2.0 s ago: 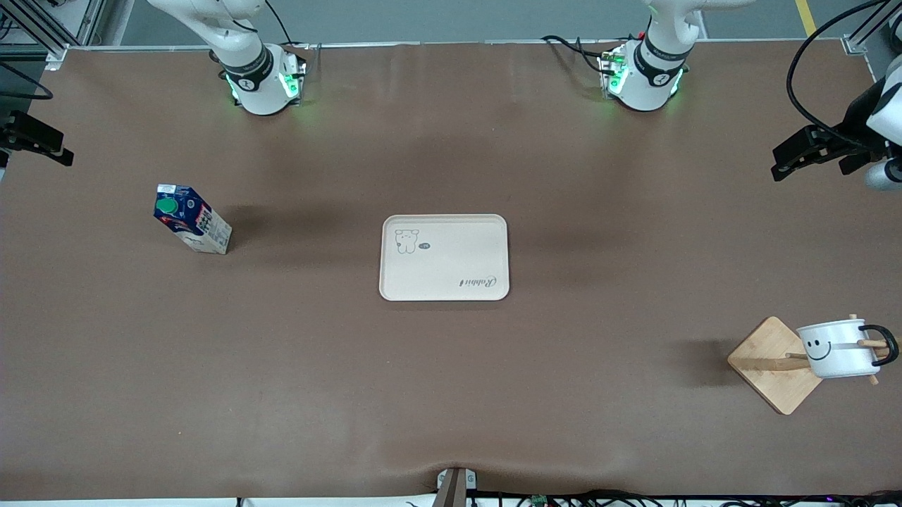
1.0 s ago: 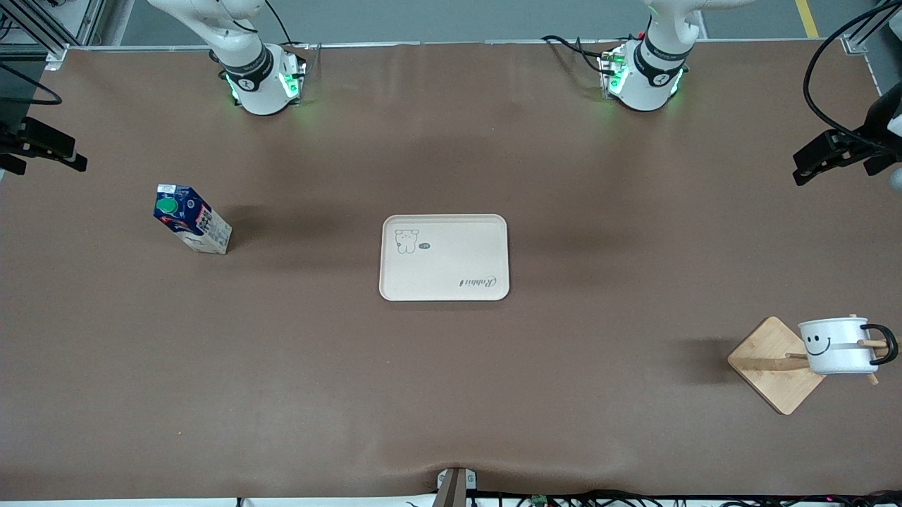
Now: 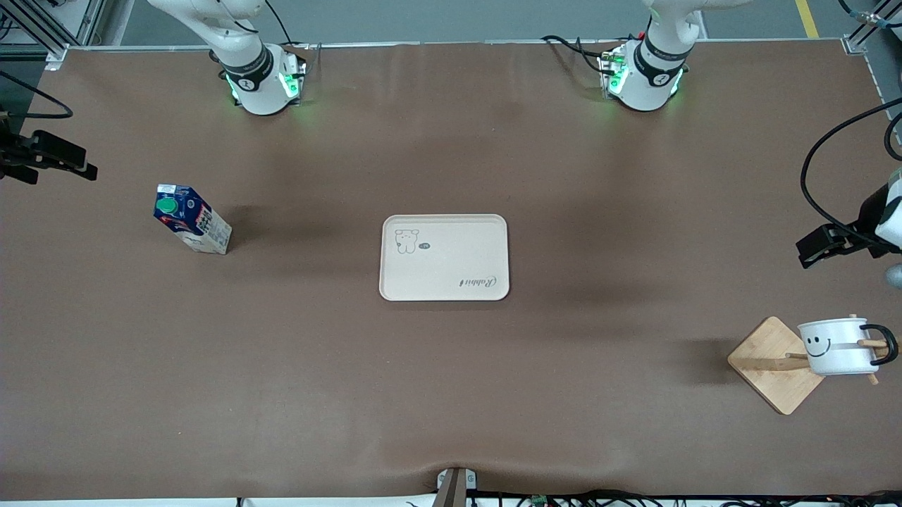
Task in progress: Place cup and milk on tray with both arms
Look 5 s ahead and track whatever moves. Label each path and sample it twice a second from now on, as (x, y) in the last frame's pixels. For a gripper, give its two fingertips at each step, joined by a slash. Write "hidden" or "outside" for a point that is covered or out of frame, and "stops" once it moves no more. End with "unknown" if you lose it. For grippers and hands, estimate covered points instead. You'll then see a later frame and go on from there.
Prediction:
white smiley mug: (843, 348) (843, 348) (843, 348) (843, 348) (843, 348) (843, 348) (843, 348) (844, 350) (846, 355) (844, 359) (813, 346)
robot's left gripper: (805, 263)/(868, 254) (806, 270)/(867, 257) (775, 305)/(820, 283) (764, 319)/(809, 300) (796, 321)/(838, 302) (789, 332)/(831, 316) (781, 339)/(822, 323) (787, 347)/(823, 335) (797, 349)/(815, 345) (802, 349)/(807, 348) (787, 343)/(792, 342)
robot's right gripper: (39, 178)/(94, 175) (45, 182)/(99, 178) (53, 185)/(107, 181) stops

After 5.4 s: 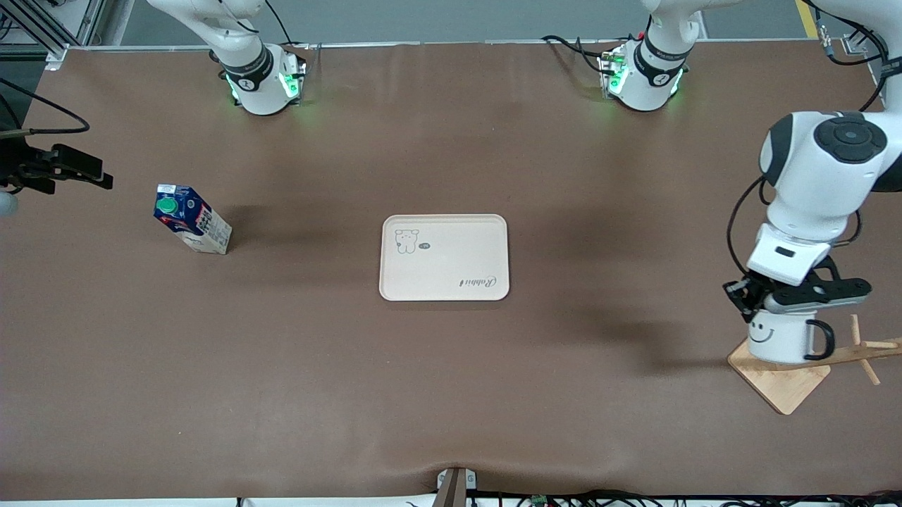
white smiley mug: (785, 335) (693, 303) (638, 283) hidden hidden (482, 231) stops
robot's left gripper: (748, 320)/(753, 319) (680, 282)/(685, 282) (572, 245)/(577, 245) (501, 220)/(505, 219) (473, 221)/(477, 219) (460, 231)/(463, 229) (453, 237)/(464, 228) (487, 273)/(519, 246) (605, 292)/(644, 267) (685, 271)/(737, 252) (758, 222)/(821, 213)
robot's right gripper: (56, 188)/(109, 184) (57, 189)/(110, 185) (57, 190)/(110, 185) (54, 190)/(107, 186) (90, 225)/(138, 221) (95, 241)/(141, 236) (112, 218)/(156, 214) (139, 203)/(180, 200) (137, 201)/(178, 204) (145, 196)/(185, 201) (153, 196)/(192, 201)

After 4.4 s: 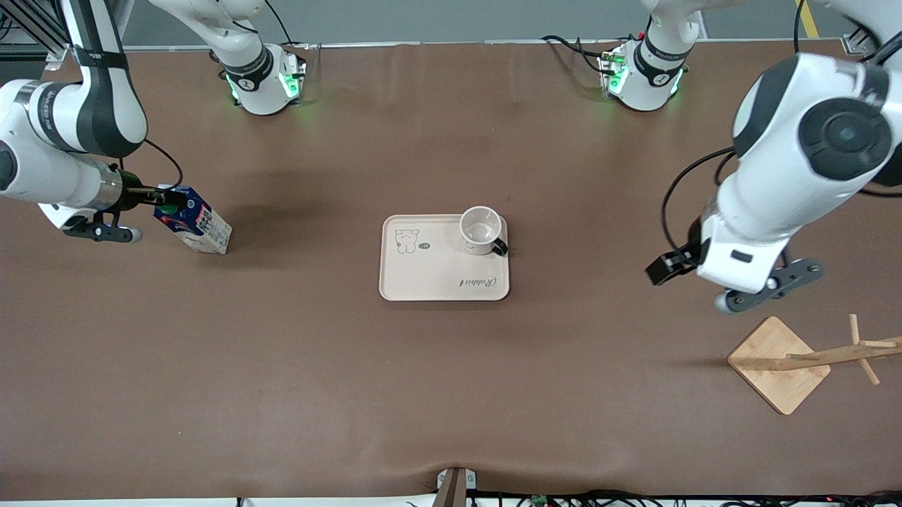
blue and white milk carton: (193, 220) (194, 220) (202, 219) (261, 202) (380, 228) (402, 240) stops
robot's left gripper: (657, 279)/(705, 258) (745, 240)/(806, 229) (773, 180)/(836, 173) (753, 160)/(814, 156) (748, 161)/(810, 157) (747, 165)/(809, 162) stops
robot's right gripper: (143, 198)/(183, 202) (151, 195)/(190, 201) (168, 199)/(198, 201) (222, 177)/(255, 175) (368, 207)/(398, 209) (386, 224)/(414, 226) (389, 223)/(419, 225) (381, 225)/(422, 227) (377, 229)/(420, 232) (252, 229)/(299, 242) (120, 183)/(176, 195)

